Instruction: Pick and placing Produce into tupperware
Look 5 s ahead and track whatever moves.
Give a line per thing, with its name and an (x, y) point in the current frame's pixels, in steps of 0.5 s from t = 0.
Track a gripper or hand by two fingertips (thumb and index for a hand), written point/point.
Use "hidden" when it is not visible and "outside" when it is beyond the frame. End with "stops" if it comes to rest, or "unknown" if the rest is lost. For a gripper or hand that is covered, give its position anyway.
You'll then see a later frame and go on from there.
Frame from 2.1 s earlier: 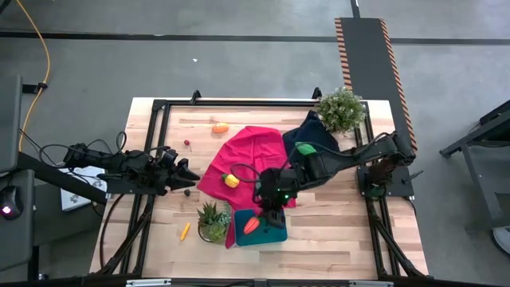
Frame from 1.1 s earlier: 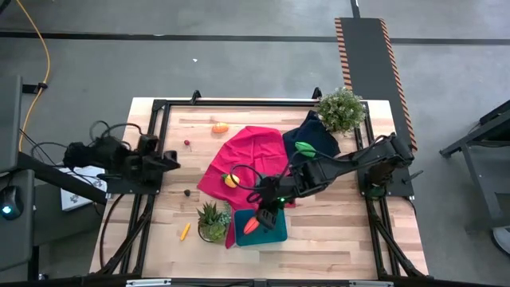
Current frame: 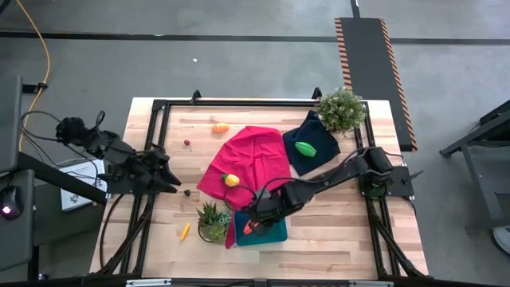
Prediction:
robot's left gripper: (181, 186)/(178, 192) (182, 199)/(180, 207) (181, 205)/(178, 213) (181, 205)/(178, 213) (181, 206)/(178, 214) (181, 206)/(178, 214) (182, 206)/(179, 214) (182, 205)/(179, 213) (187, 189)/(186, 197) (183, 166)/(182, 172) (191, 158)/(191, 165)
robot's right gripper: (263, 223)/(268, 219) (266, 225)/(272, 221) (265, 228)/(271, 223) (263, 228)/(270, 222) (237, 227)/(243, 221) (220, 213)/(226, 205) (214, 200)/(219, 192) (228, 179)/(229, 177) (242, 170)/(242, 170) (252, 151)/(252, 151) (252, 147)/(252, 147)

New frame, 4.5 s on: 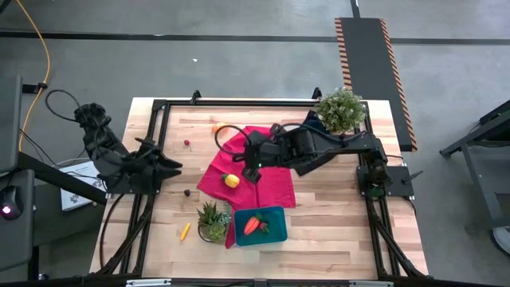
human hand: outside outside outside outside outside outside outside outside outside (156, 277)/(153, 268) (161, 273)/(162, 262)
robot's left gripper: (183, 166)/(182, 172) (191, 158)/(191, 165) (198, 148)/(200, 156) (200, 130)/(204, 137) (203, 124)/(208, 130) (207, 125)/(212, 132) (211, 111)/(216, 117) (211, 106)/(216, 114) (209, 105)/(213, 112) (209, 106)/(212, 115) (213, 108)/(212, 117)
robot's right gripper: (252, 151)/(252, 151) (252, 147)/(252, 147) (259, 148)/(259, 148) (270, 138)/(270, 138) (271, 126)/(271, 126) (266, 135)/(266, 135) (267, 132)/(267, 132) stops

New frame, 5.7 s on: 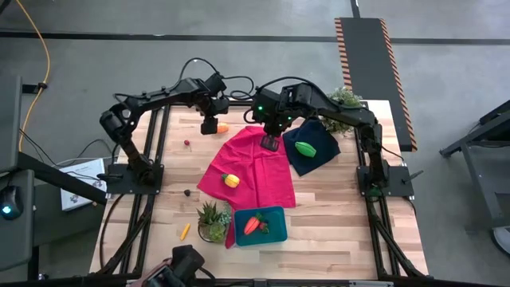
robot's left gripper: (216, 115)/(216, 123) (219, 115)/(220, 127) (219, 115)/(219, 128) (216, 114)/(218, 126) (218, 116)/(219, 128) (219, 119)/(219, 131) stops

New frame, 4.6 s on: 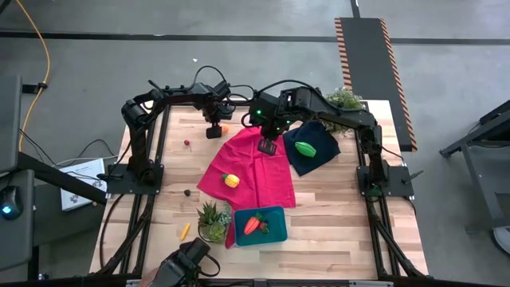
pale orange toy produce: (220, 128) (220, 128) (220, 128) (220, 128) (220, 128) (220, 127) (221, 124) (224, 124) (228, 136) (229, 160) (230, 182)
robot's left gripper: (218, 122)/(218, 134) (218, 124)/(218, 132) (218, 124)/(218, 132) (218, 124)/(218, 132) (218, 124)/(218, 132) (217, 124)/(217, 132) (218, 120)/(218, 128) (223, 120)/(223, 127) (227, 133)/(226, 142) (228, 158)/(225, 167) (227, 180)/(224, 189)
robot's right gripper: (263, 135)/(263, 135) (263, 135)/(263, 135) (263, 135)/(263, 135) (263, 135)/(263, 135) (263, 135)/(263, 135) (262, 135)/(262, 135) (262, 135)/(262, 135) (268, 126)/(268, 126) (269, 120)/(269, 120) (279, 118)/(279, 118) (291, 122)/(291, 122)

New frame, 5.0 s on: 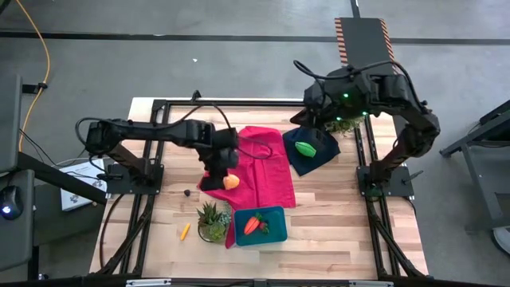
pale orange toy produce: (230, 182) (235, 195) (241, 207) (249, 205) (255, 206) (257, 212) (258, 218) (256, 220) (255, 224) (254, 227) (254, 230)
robot's left gripper: (227, 180)/(224, 189) (230, 198)/(227, 208) (239, 203)/(237, 214) (247, 201)/(247, 212) (255, 203)/(255, 214) (255, 208)/(255, 219) (255, 216)/(255, 227) (252, 217)/(252, 228) (251, 223)/(251, 233) stops
robot's right gripper: (291, 122)/(291, 122) (293, 128)/(293, 128) (291, 131)/(291, 131) (292, 140)/(292, 140) stops

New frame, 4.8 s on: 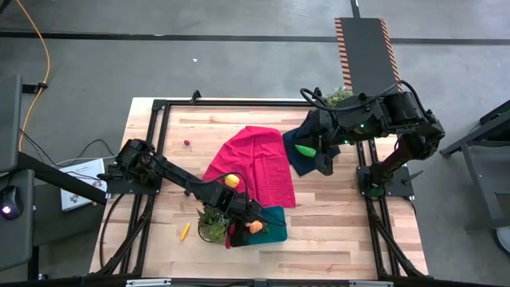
robot's left gripper: (251, 223)/(250, 234) (251, 222)/(250, 235) (250, 224)/(250, 234) (250, 227)/(250, 233) (256, 208)/(256, 212) (251, 186)/(251, 190) (229, 166)/(229, 170) (203, 144)/(204, 148) (189, 145)/(190, 148) stops
robot's right gripper: (292, 142)/(292, 142) (292, 143)/(292, 143) (292, 143)/(292, 143) (295, 145)/(295, 145) (301, 149)/(301, 149) (290, 168)/(290, 168) (292, 176)/(292, 176) (278, 173)/(278, 173) (269, 158)/(269, 158) (285, 157)/(293, 150) (296, 155)/(305, 150)

